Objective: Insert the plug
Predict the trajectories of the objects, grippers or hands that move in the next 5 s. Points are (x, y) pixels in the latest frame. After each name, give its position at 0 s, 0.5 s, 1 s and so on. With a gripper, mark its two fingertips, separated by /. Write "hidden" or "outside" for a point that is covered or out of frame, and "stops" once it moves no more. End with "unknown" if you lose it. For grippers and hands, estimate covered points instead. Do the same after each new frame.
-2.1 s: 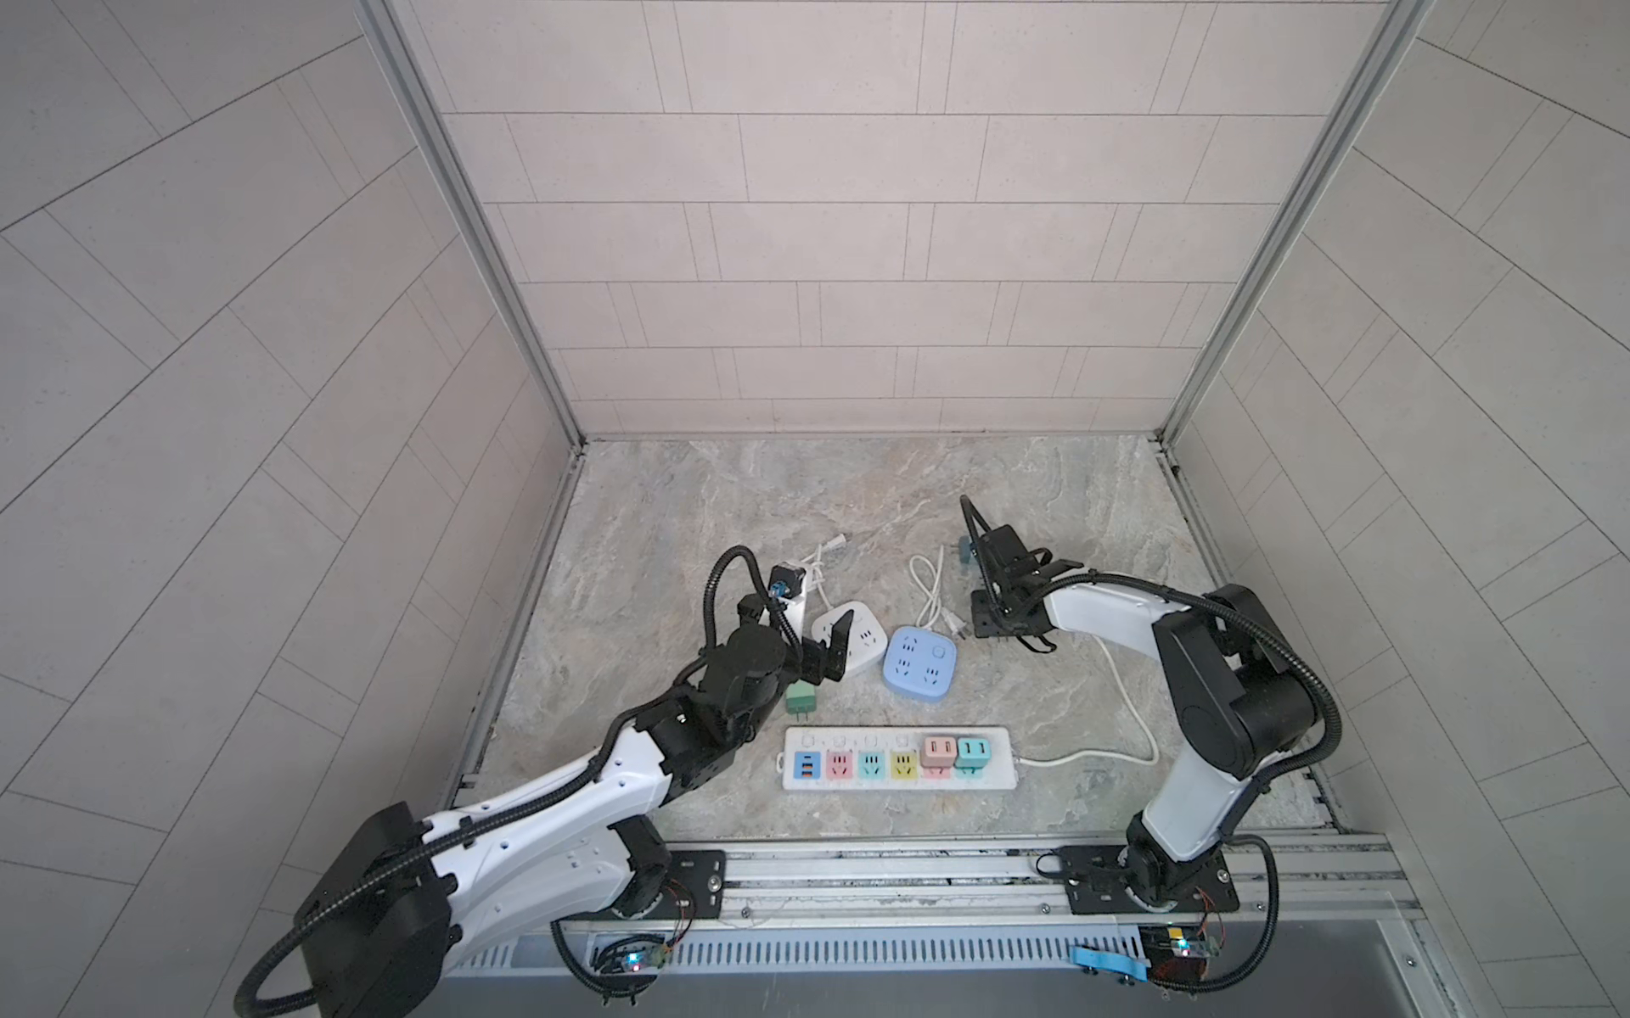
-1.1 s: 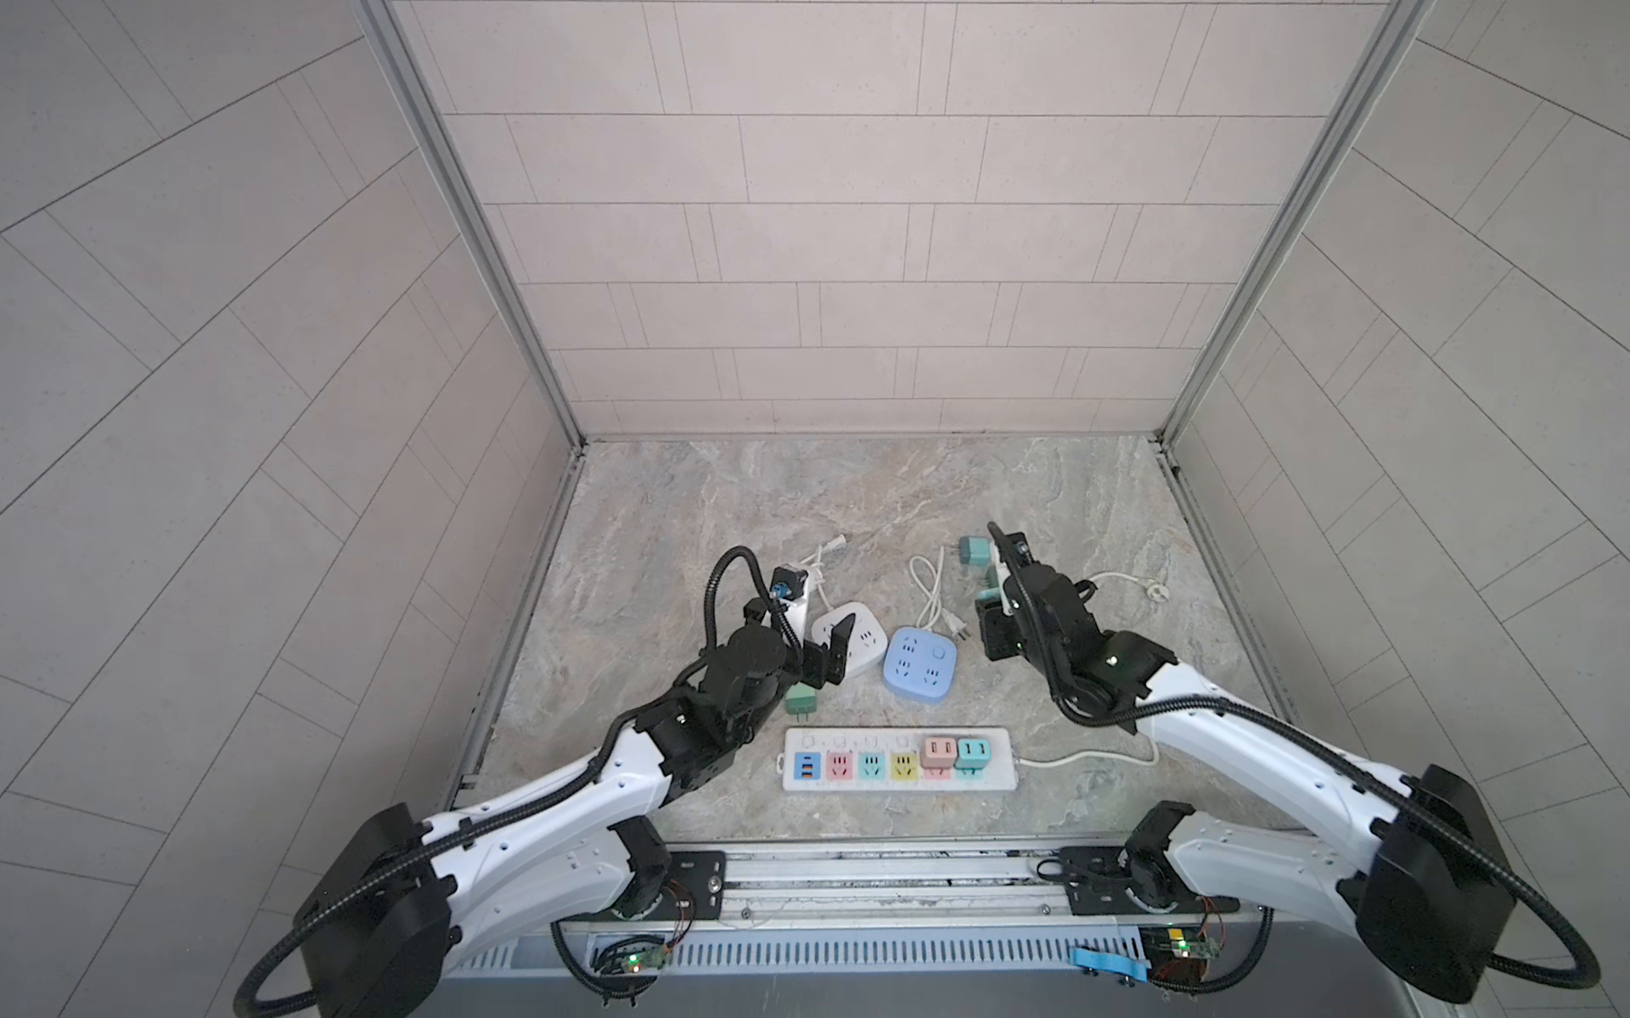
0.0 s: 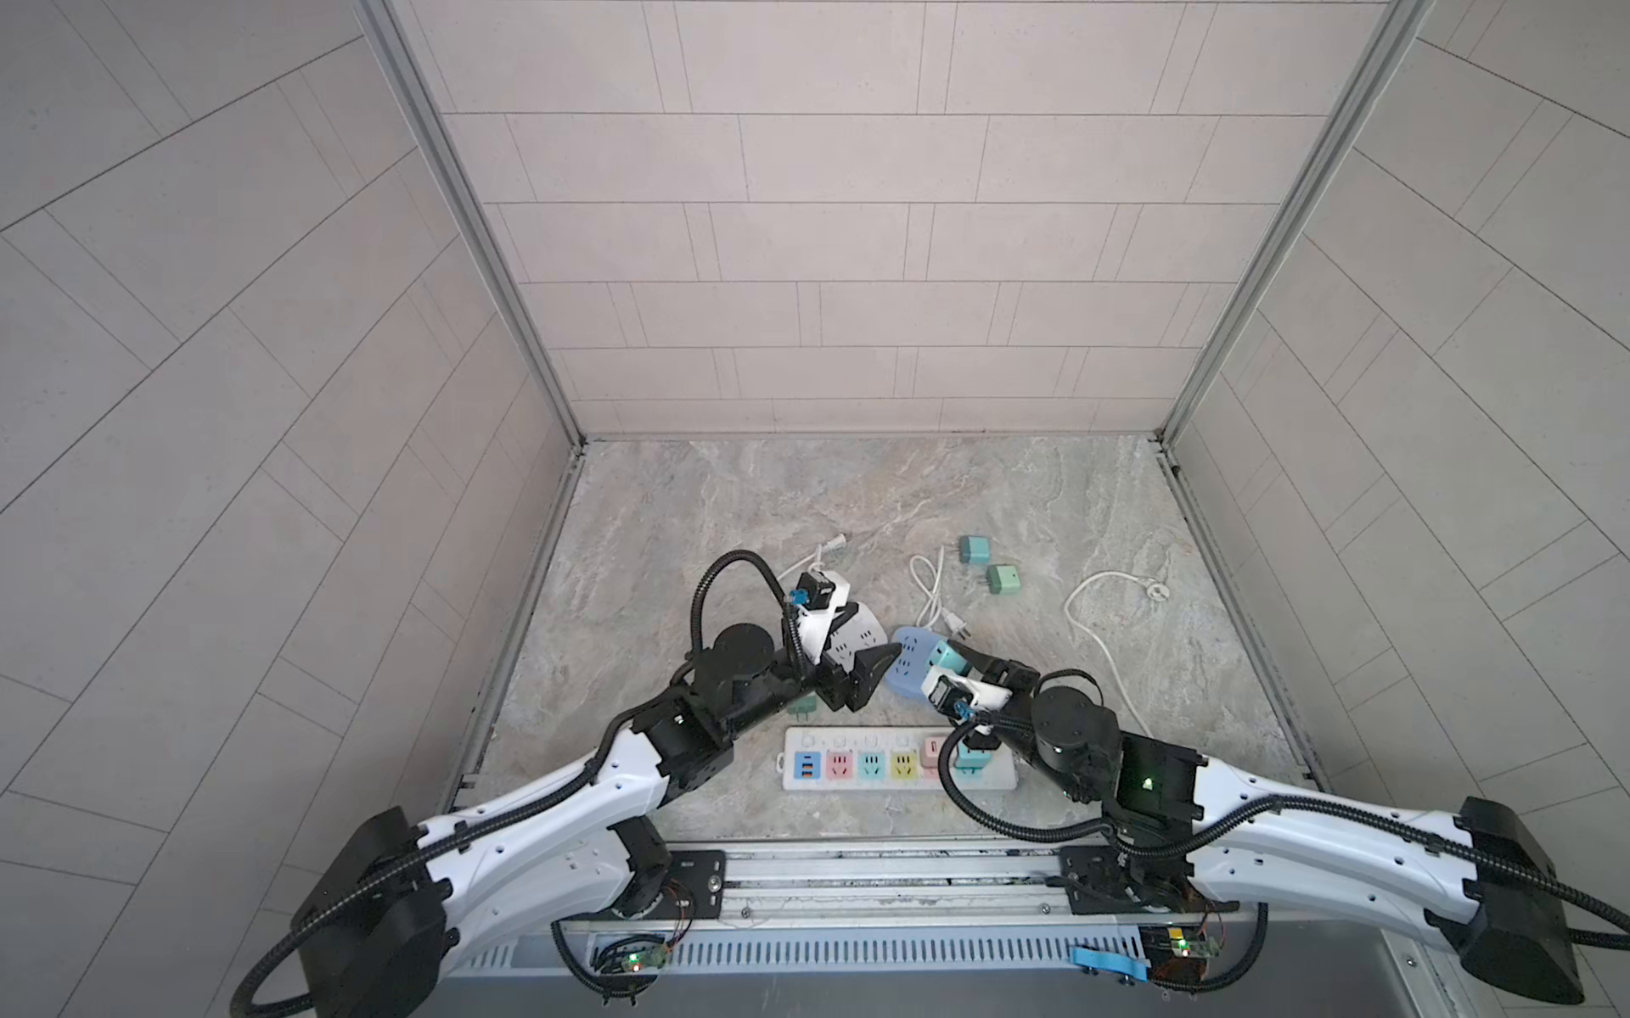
teal plug adapter: (948, 662) (946, 673) (941, 674) (935, 666) (936, 663) (929, 656) (904, 642) hidden hidden hidden hidden
left gripper: (902, 649)/(848, 598) (929, 665)/(888, 620) (949, 678)/(918, 640) (949, 676)/(926, 652) (949, 674)/(930, 653) (943, 668)/(923, 645) (918, 654)/(895, 632) (888, 662)/(867, 641) (876, 714)/(863, 694) (872, 743)/(867, 720) (875, 762)/(875, 737)
right gripper: (937, 674)/(955, 646) (937, 684)/(950, 654) (933, 686)/(945, 657) (928, 678)/(939, 650) (923, 692)/(939, 634) (936, 679)/(970, 612) (1007, 627)/(1073, 592) (1081, 606)/(1166, 596) stops

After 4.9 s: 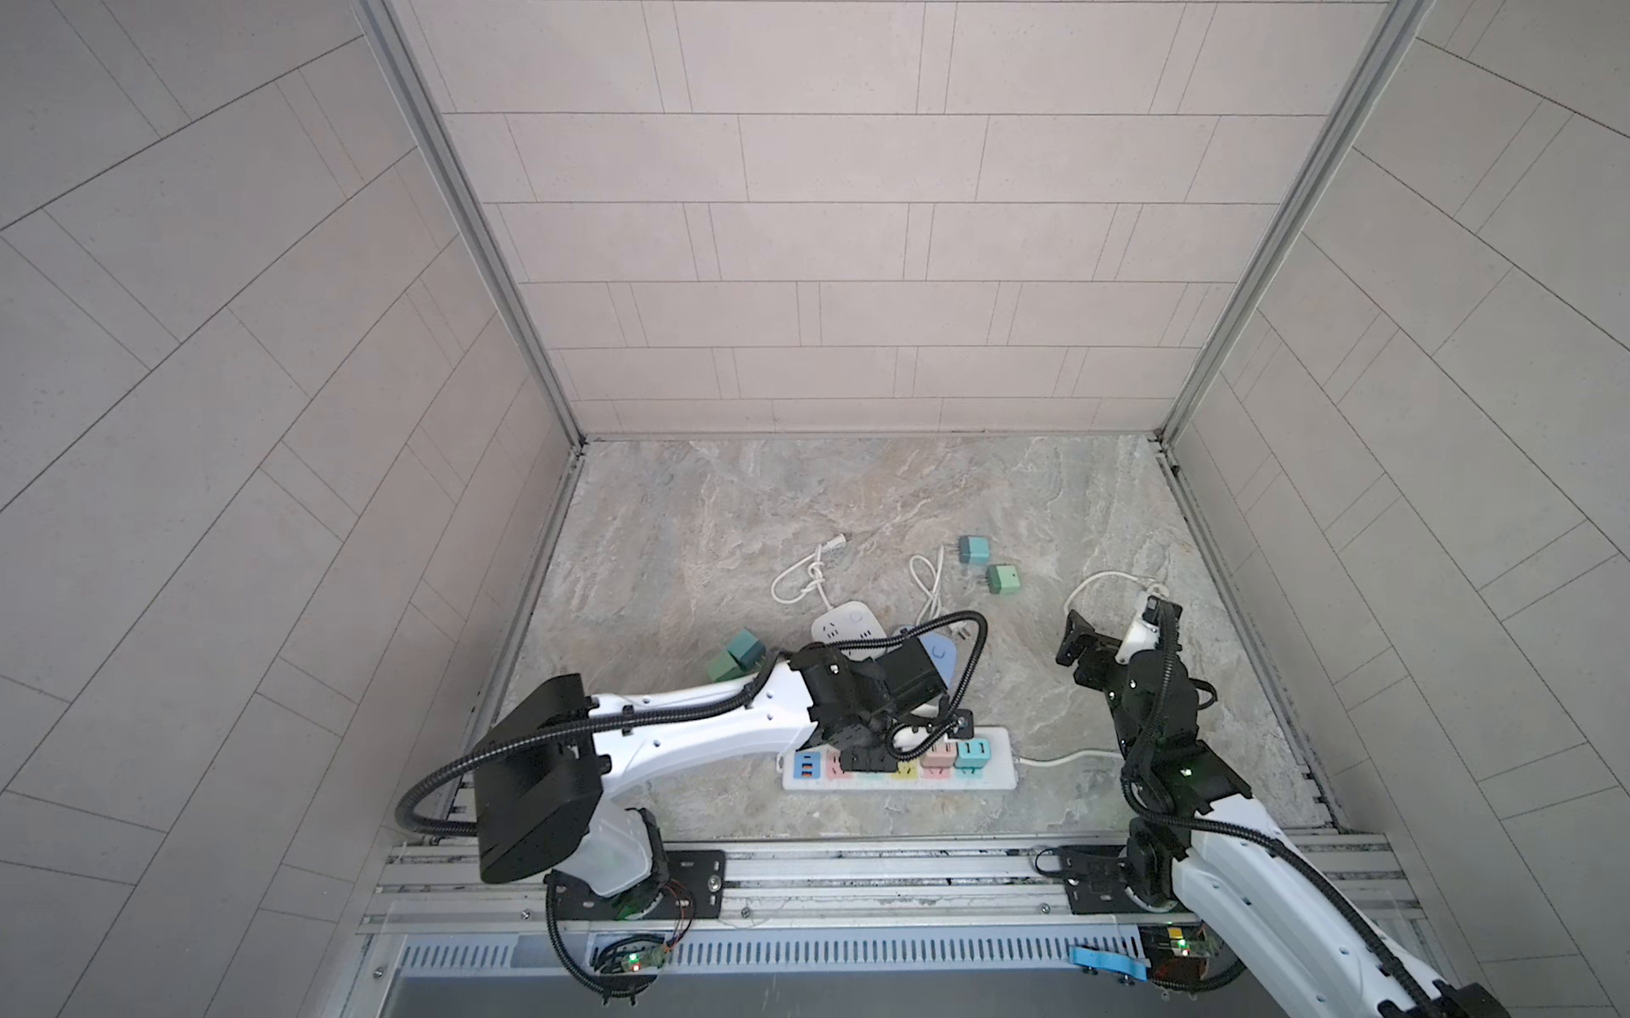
left gripper: (871, 761)/(871, 736) (889, 769)/(889, 743) (899, 771)/(899, 746) (903, 770)/(903, 745) (904, 769)/(904, 743) (906, 770)/(906, 740) (896, 780)/(896, 732) (895, 769)/(875, 709) (897, 714)/(831, 671) (855, 642)/(761, 624) (842, 624)/(745, 612)
right gripper: (1072, 611)/(1159, 598) (1072, 613)/(1156, 598) (1072, 613)/(1156, 598) (1072, 612)/(1157, 598) (1072, 611)/(1159, 598) (1072, 608)/(1159, 598) (1072, 608)/(1159, 598) (1074, 608)/(1161, 598) (1077, 606)/(1165, 597) (1064, 597)/(1145, 589) (1003, 587)/(1072, 572)

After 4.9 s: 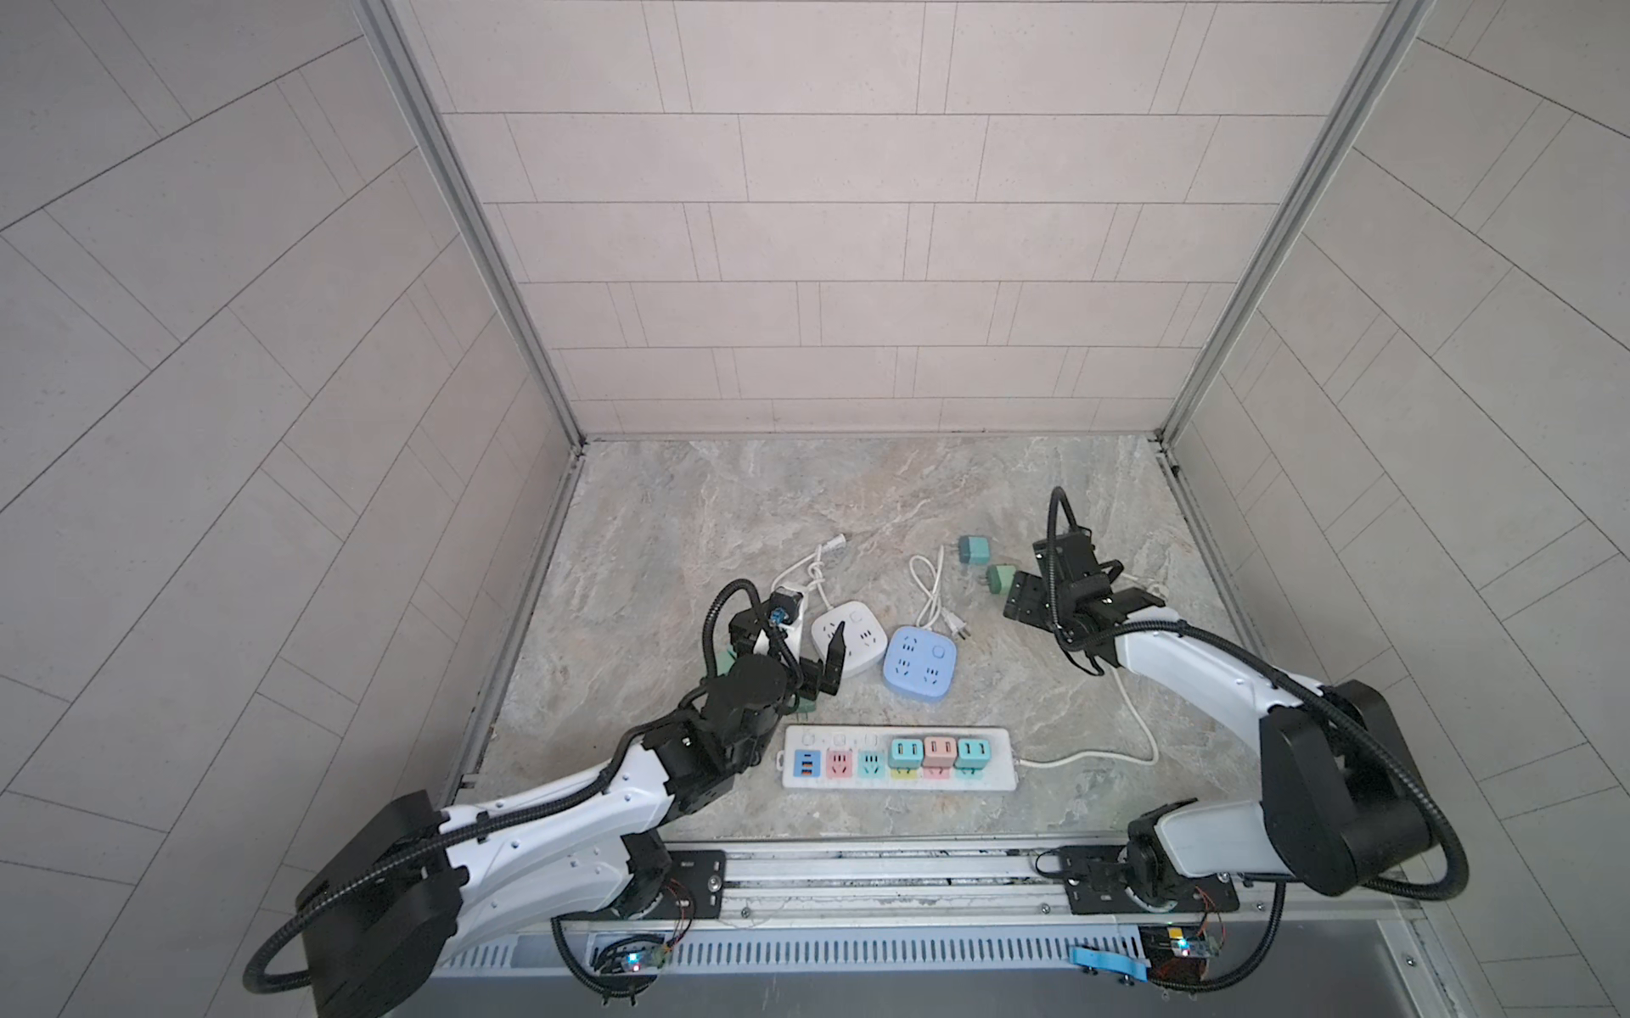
green plug adapter: (1003, 580) (1003, 580) (1003, 580) hidden hidden hidden hidden hidden hidden hidden (970, 611)
right gripper: (1011, 593)/(1080, 575) (975, 566)/(1043, 563) (971, 572)/(1039, 569) (979, 583)/(1036, 581) (983, 585)/(1031, 583) (981, 583)/(1024, 580) (990, 585)/(1022, 583) (988, 583)/(1019, 580) (990, 586)/(1021, 584) (979, 601)/(1007, 591) (960, 624)/(983, 601)

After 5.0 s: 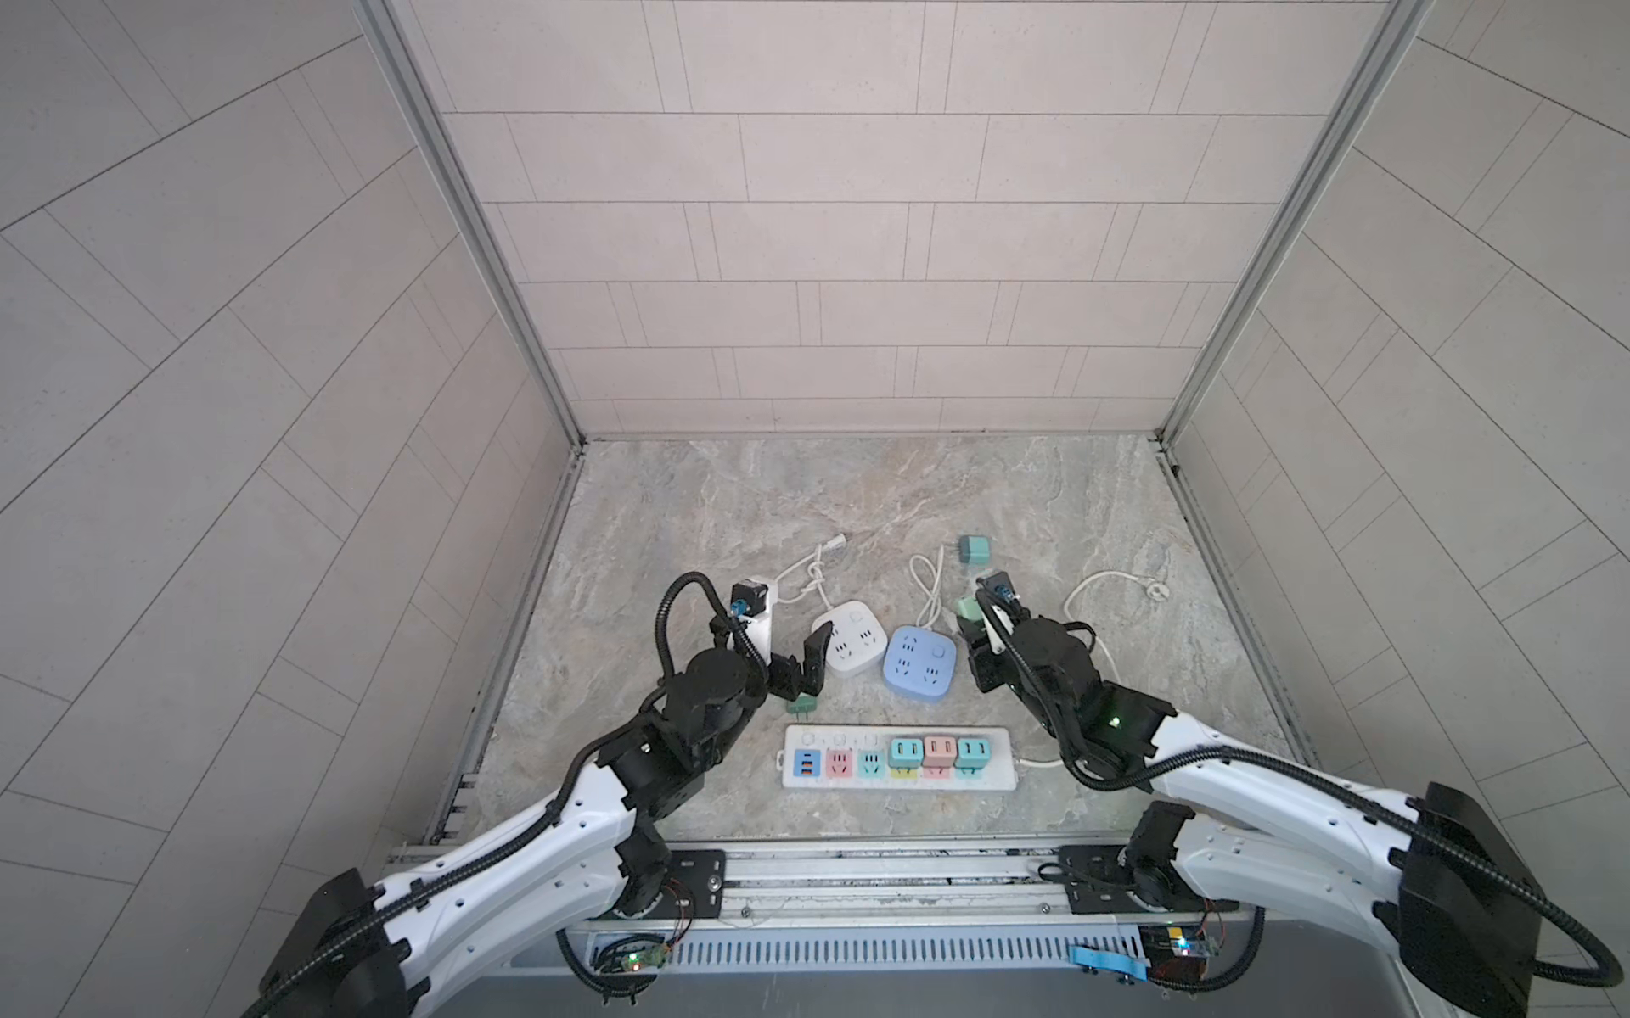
green plug adapter: (970, 611) (955, 646) (938, 676) (932, 690) (930, 685) (933, 677) (937, 679) (940, 680) hidden hidden hidden
left gripper: (833, 624)/(736, 603) (878, 655)/(808, 603) (923, 685)/(881, 625) (937, 705)/(907, 647) (941, 703)/(914, 651) (946, 697)/(923, 660) (950, 694)/(929, 666) (928, 689)/(908, 666) (866, 680)/(846, 659) (805, 672)/(785, 652) (812, 709)/(800, 685)
right gripper: (960, 624)/(983, 601) (945, 659)/(966, 636) (928, 691)/(945, 661) (924, 705)/(937, 674) (922, 700)/(938, 670) (925, 693)/(941, 664) (928, 694)/(947, 664) (952, 677)/(981, 649) (1007, 634)/(1058, 611) (1062, 590)/(1136, 573) (1062, 594)/(1141, 576)

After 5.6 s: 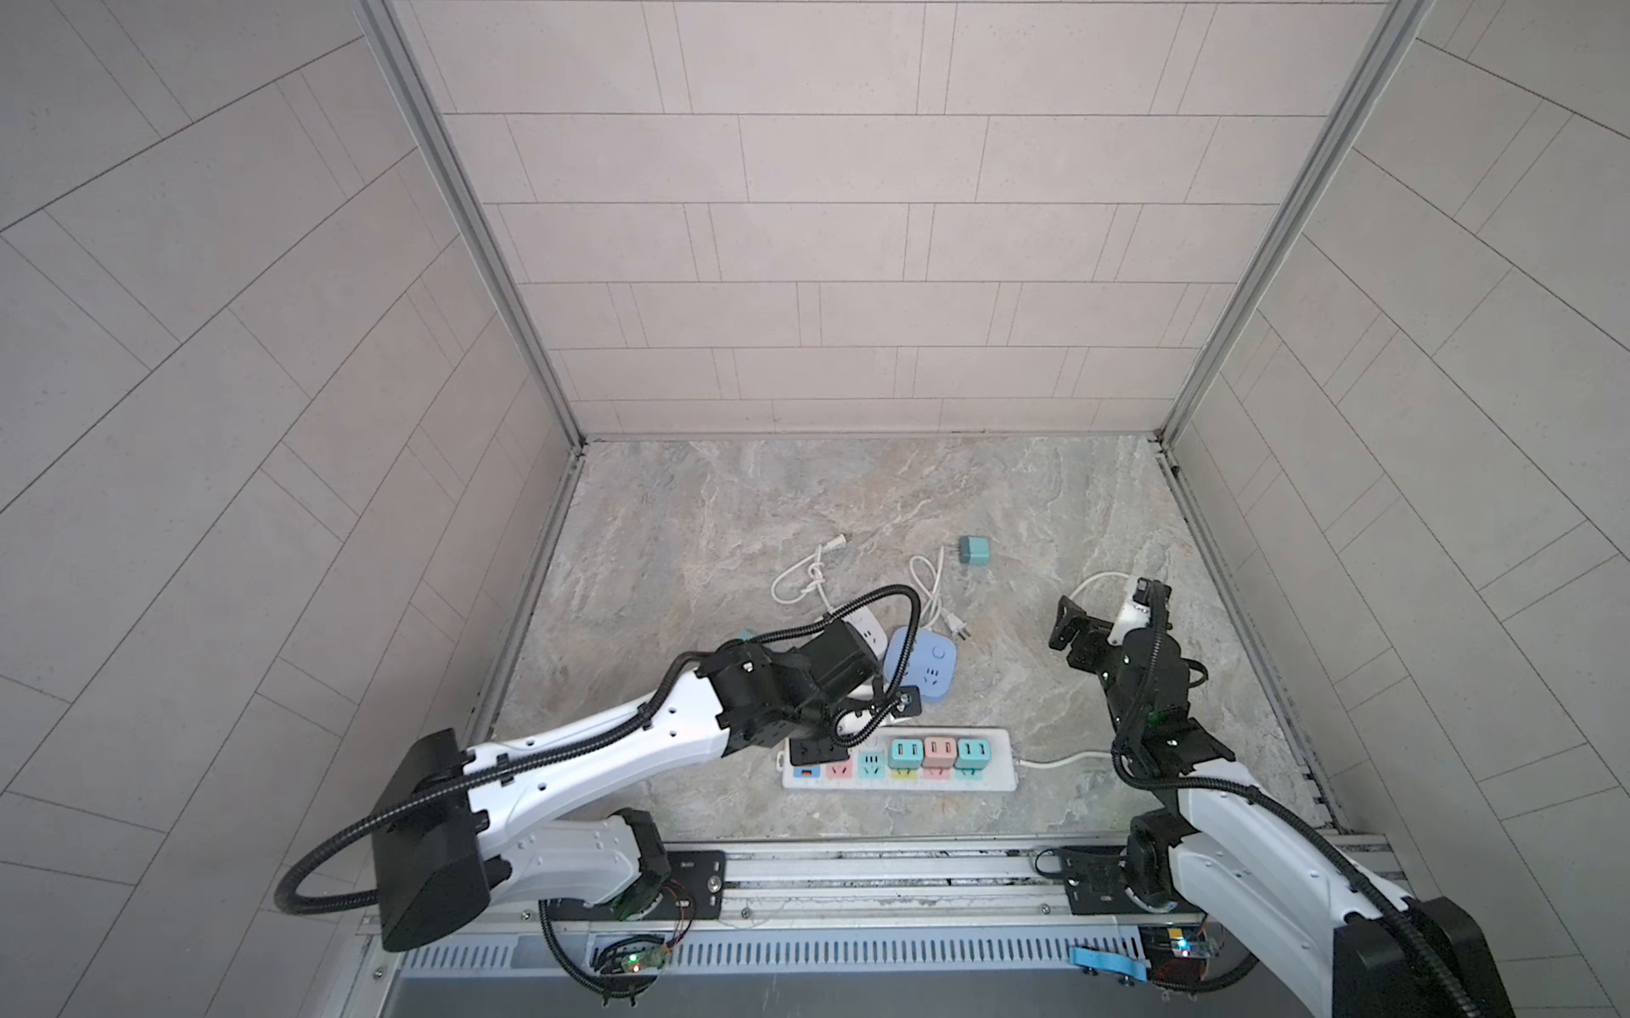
left gripper: (820, 753)/(818, 725) (843, 751)/(843, 723) (861, 766)/(861, 738) (866, 766)/(866, 741) (871, 766)/(871, 741) (871, 766)/(871, 740) (869, 767)/(868, 737) (874, 789)/(868, 720) (875, 720)/(826, 669) (876, 652)/(785, 618) (863, 598)/(772, 588)
right gripper: (1062, 598)/(1146, 580) (1062, 598)/(1146, 580) (1062, 598)/(1146, 580) (1062, 598)/(1146, 580) (1062, 598)/(1146, 580) (1062, 598)/(1146, 580) (1062, 598)/(1146, 580) (1059, 598)/(1144, 580) (1061, 596)/(1142, 580) (1062, 593)/(1141, 580) (1049, 568)/(1121, 555)

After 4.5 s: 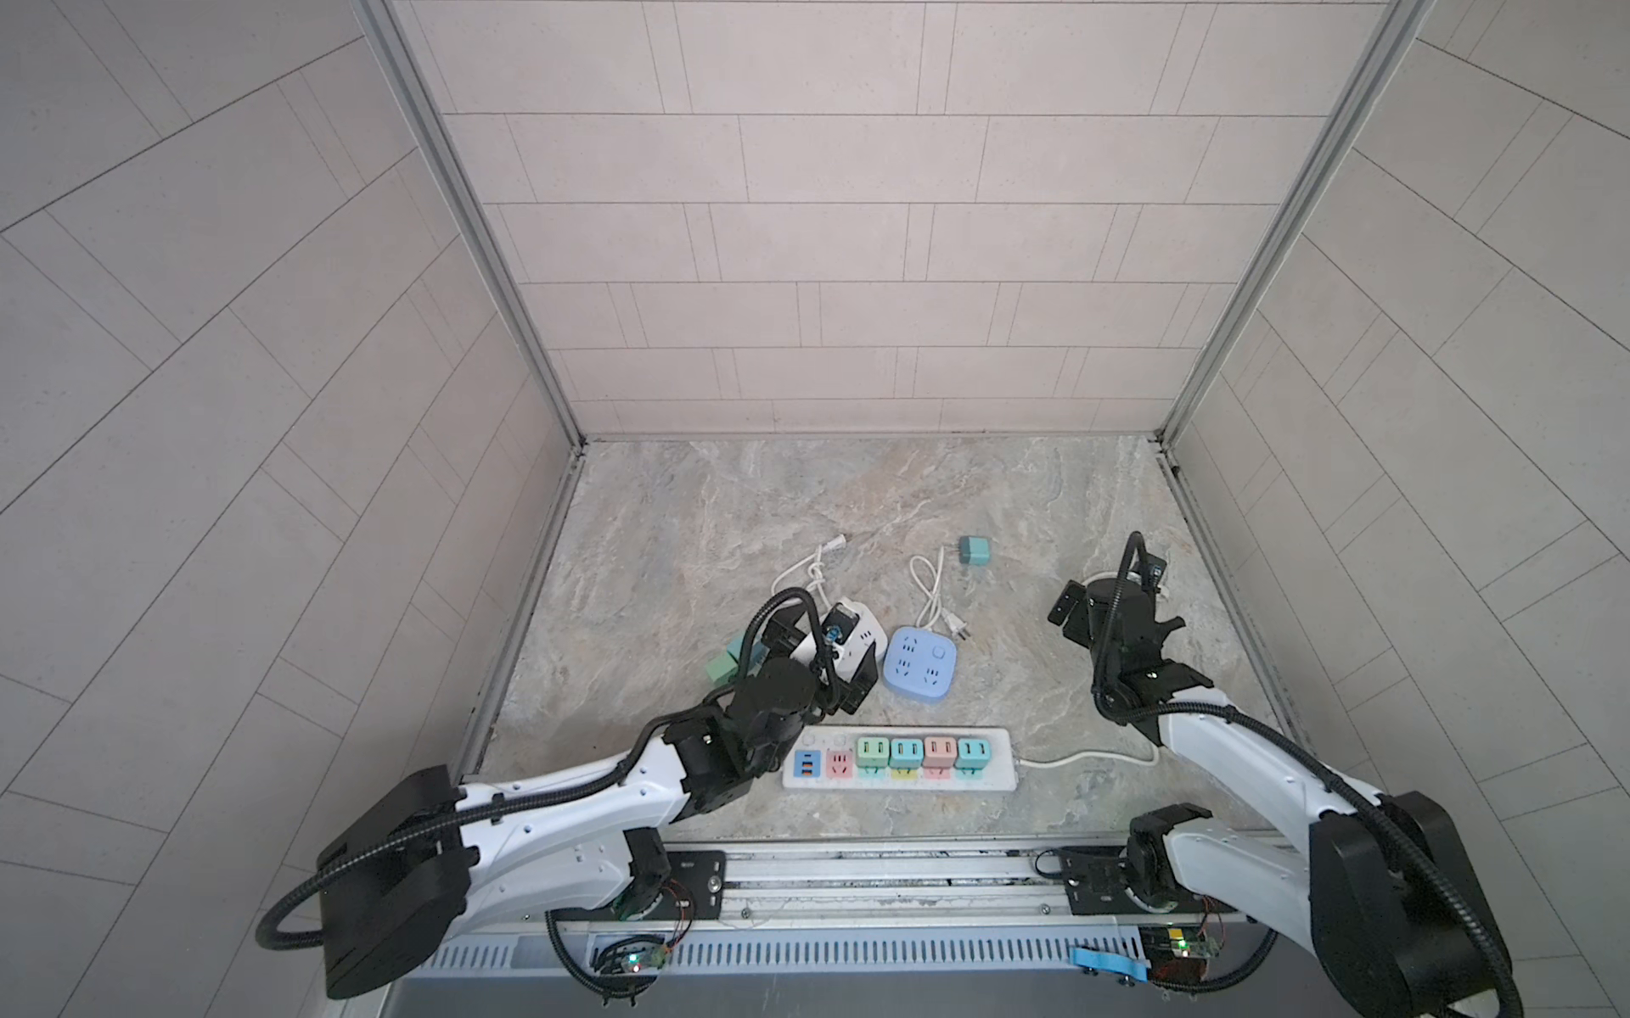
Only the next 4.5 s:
left gripper: (876, 652)/(785, 618) (863, 598)/(772, 588) (858, 588)/(779, 570) (855, 584)/(776, 572) (852, 581)/(774, 571) (852, 584)/(772, 574) (856, 589)/(772, 579) (860, 595)/(772, 584) (865, 601)/(773, 587) (865, 607)/(770, 587)
right gripper: (1062, 593)/(1141, 580) (1049, 568)/(1121, 555) (963, 545)/(1029, 534) (948, 534)/(1016, 535) (952, 546)/(1013, 549) (965, 562)/(1007, 560) (973, 560)/(1009, 559) (981, 558)/(1011, 558) stops

